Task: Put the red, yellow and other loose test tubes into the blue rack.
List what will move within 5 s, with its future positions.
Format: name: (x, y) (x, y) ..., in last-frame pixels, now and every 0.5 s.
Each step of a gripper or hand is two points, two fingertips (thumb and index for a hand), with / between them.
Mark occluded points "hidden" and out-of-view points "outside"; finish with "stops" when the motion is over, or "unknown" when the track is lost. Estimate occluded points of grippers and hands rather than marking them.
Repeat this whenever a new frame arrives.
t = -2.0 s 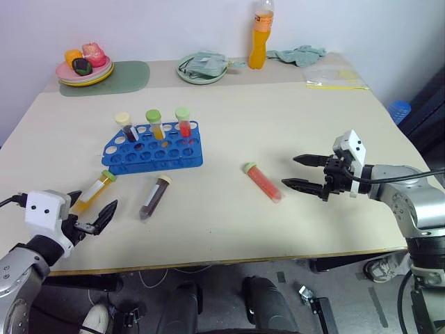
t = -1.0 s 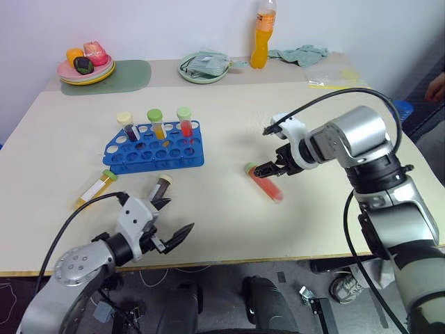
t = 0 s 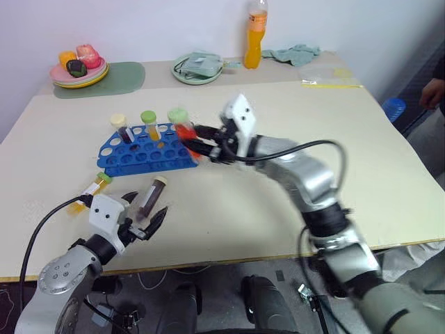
red test tube with pale green cap: (186, 134) (174, 130) (175, 131) (178, 131) (179, 132) (179, 134) (179, 142) (184, 144) (179, 145) (184, 144) (183, 144)
yellow test tube with green cap: (90, 193) (90, 193) (90, 193) (90, 193) (88, 194) (88, 194) (88, 194) hidden (87, 195) (89, 192) (84, 183)
left gripper: (138, 192)/(168, 206) (129, 188)/(160, 199) (129, 189)/(160, 199) (131, 183)/(162, 194) (132, 181)/(164, 193) (133, 183)/(164, 195) (127, 184)/(159, 195) (110, 173)/(146, 182) (79, 190)/(93, 193) (81, 186)/(91, 193) (80, 176)/(92, 184)
right gripper: (193, 127)/(180, 141) (178, 123)/(165, 133) (179, 123)/(166, 133) (181, 124)/(168, 134) (183, 127)/(170, 136) (183, 128)/(170, 138) (186, 135)/(172, 146) (203, 132)/(184, 157) (213, 152)/(203, 184) (209, 169)/(204, 204) (209, 171)/(203, 206)

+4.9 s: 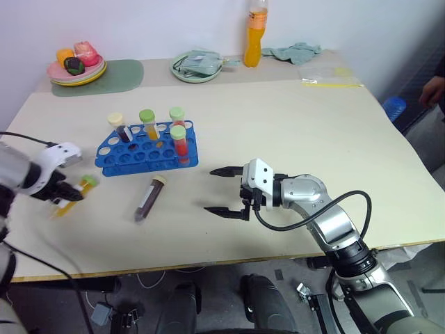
red test tube with pale green cap: (181, 145) (191, 143) (191, 143) (191, 143) (191, 143) (188, 143) (184, 144) (183, 144) (179, 145) (183, 144) (187, 144)
yellow test tube with green cap: (74, 196) (122, 129) (157, 126) (162, 132) (161, 142) (158, 145) (155, 146) (152, 147) (149, 148) (153, 146) (158, 145)
dark brown test tube with cream cap: (149, 199) (159, 196) (158, 196) (158, 196) (158, 196) (156, 196) (153, 198) (152, 200) (139, 190) (137, 166) (134, 143)
left gripper: (72, 189)/(83, 198) (112, 124)/(130, 126) (148, 125)/(166, 125) (152, 130)/(171, 130) (145, 135)/(178, 134) (110, 145)/(150, 152) (133, 172)/(158, 182) (148, 191)/(162, 200) (134, 185)/(148, 191) (129, 161)/(144, 165) (124, 138)/(140, 139)
right gripper: (209, 173)/(203, 208) (212, 166)/(201, 198) (214, 161)/(201, 191) (214, 160)/(201, 189) (214, 160)/(200, 189) (215, 161)/(201, 190) (209, 162)/(200, 196) (207, 166)/(199, 200) (207, 166)/(198, 201) (206, 165)/(196, 199) (204, 163)/(193, 196)
human hand: (428, 106)/(421, 104) (439, 115)/(433, 112) (438, 114)/(431, 111) (439, 114)/(432, 111) (439, 115)/(433, 112) (439, 114)/(433, 111) (437, 110)/(430, 109) (434, 108)/(426, 107) (428, 105)/(420, 104) (431, 109)/(423, 107) (433, 112)/(426, 110)

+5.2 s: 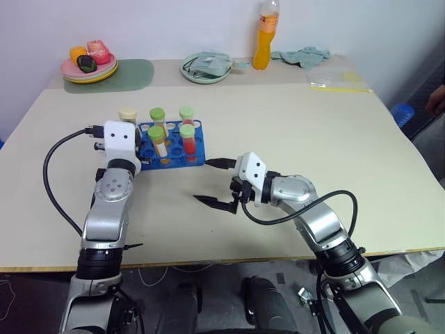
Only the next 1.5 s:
dark brown test tube with cream cap: (133, 134) (132, 136) (130, 146) (131, 146)
left gripper: (122, 128)/(138, 128) (121, 133)/(141, 131) (107, 153)/(140, 151) (63, 196)/(102, 201)
right gripper: (204, 162)/(193, 196) (202, 163)/(191, 196) (212, 159)/(200, 191) (270, 138)/(255, 164)

